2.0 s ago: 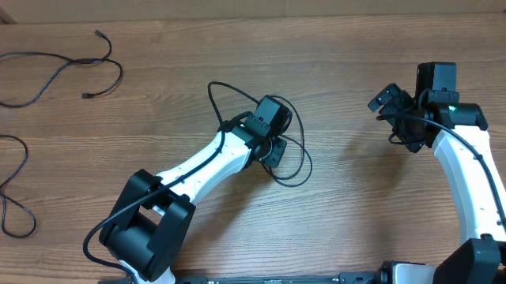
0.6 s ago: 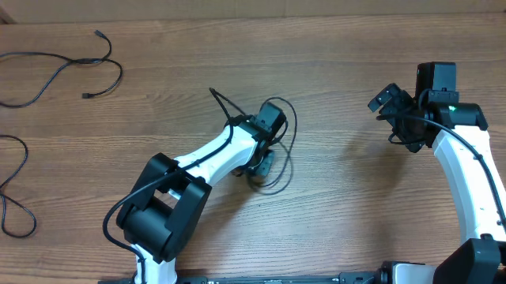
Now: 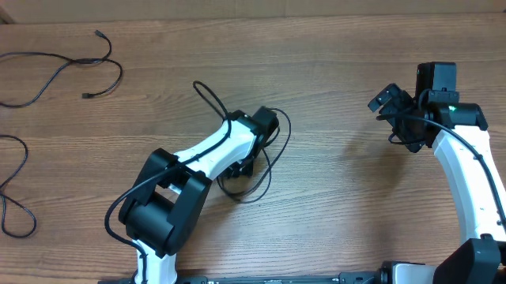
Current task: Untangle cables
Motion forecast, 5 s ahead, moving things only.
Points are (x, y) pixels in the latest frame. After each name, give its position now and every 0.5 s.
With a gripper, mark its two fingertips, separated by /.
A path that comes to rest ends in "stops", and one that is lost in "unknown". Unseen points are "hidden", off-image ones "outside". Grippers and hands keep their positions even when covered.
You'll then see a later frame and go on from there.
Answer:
looped black USB cable with silver plug: (258, 159) (264, 156) (264, 156) (264, 156) (264, 156) (267, 153) (277, 149) (286, 151) stops
robot's left gripper: (222, 170)/(222, 170) (256, 143)/(266, 146) (237, 151)/(263, 156) (212, 158)/(233, 157) (216, 170)/(231, 170) (223, 167)/(223, 167) (255, 139)/(255, 139) (266, 146)/(266, 146) (269, 155)/(272, 156) (274, 159)/(282, 161) (282, 162)/(299, 166)

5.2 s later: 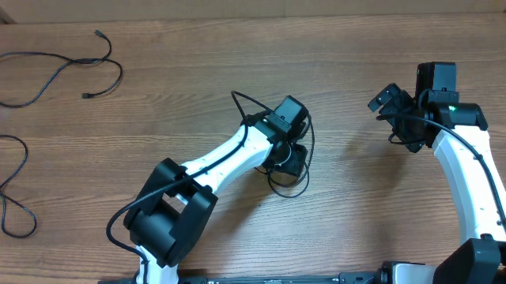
looped black USB cable with silver plug: (289, 153) (289, 153) (289, 153) (289, 153) (289, 153) (288, 153) (288, 153) (276, 157) (249, 162) (207, 159) (169, 154)
robot's left gripper: (283, 164)/(301, 169) (283, 161)/(302, 165) (259, 159)/(278, 161) (253, 160)/(277, 161) (255, 164)/(274, 165) (257, 166)/(270, 167) (256, 166)/(268, 166) (255, 169)/(255, 169) (198, 181)/(198, 181) (115, 168)/(115, 167) (75, 159)/(76, 158)

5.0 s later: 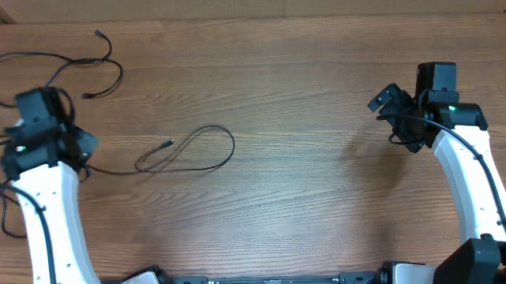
looped black USB cable with silver plug: (169, 154) (145, 156) (131, 158) (129, 159) stops
robot's left gripper: (75, 159)/(76, 158) (8, 167)/(9, 166) (47, 156)/(48, 152) (88, 161)/(99, 145) (128, 159)/(152, 141) (154, 155)/(177, 137) (164, 158)/(188, 140) (167, 154)/(185, 130) (173, 152)/(184, 138) (171, 150)/(181, 139) (173, 149)/(186, 135)

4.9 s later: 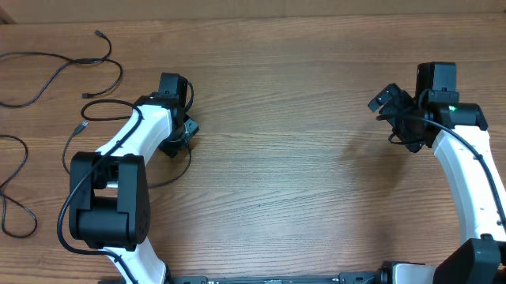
looped black USB cable with silver plug: (128, 160) (126, 161) (101, 163) (83, 160) (89, 165) (89, 166) (89, 166) (90, 166) (83, 155) (70, 130) (78, 140)
robot's left gripper: (173, 149)/(186, 134) (178, 145)/(180, 143) (147, 154)/(147, 154) (113, 139)/(114, 139) (106, 140)/(119, 129) (112, 155)/(126, 144) (115, 162)/(129, 151) (121, 154)/(123, 152) (100, 139)/(100, 139) (81, 116)/(81, 116) (84, 136)/(91, 130)

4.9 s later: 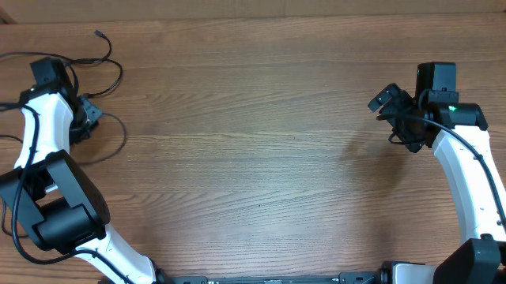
robot's left gripper: (84, 133)/(88, 129) (86, 156)/(100, 143) (120, 129)/(153, 108) (172, 132)/(215, 130) (135, 195)/(186, 200) (124, 261)/(173, 269) (128, 259)/(176, 266) (149, 201)/(193, 208) (146, 177)/(190, 186) (144, 160)/(188, 169) (147, 163)/(188, 169)

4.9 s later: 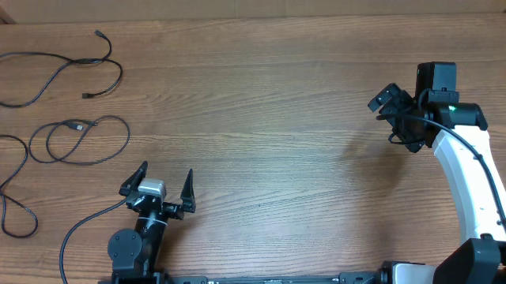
robot's left gripper: (148, 163)/(189, 170) (130, 168)/(172, 165) stops
robot's right gripper: (375, 104)/(402, 133) (375, 104)/(402, 133) (375, 104)/(402, 133) (375, 104)/(402, 133) (375, 104)/(402, 133) (375, 104)/(402, 133) (395, 103)/(425, 133) (401, 118)/(431, 144) (388, 142)/(431, 149) (383, 152)/(426, 155) (376, 155)/(418, 153)

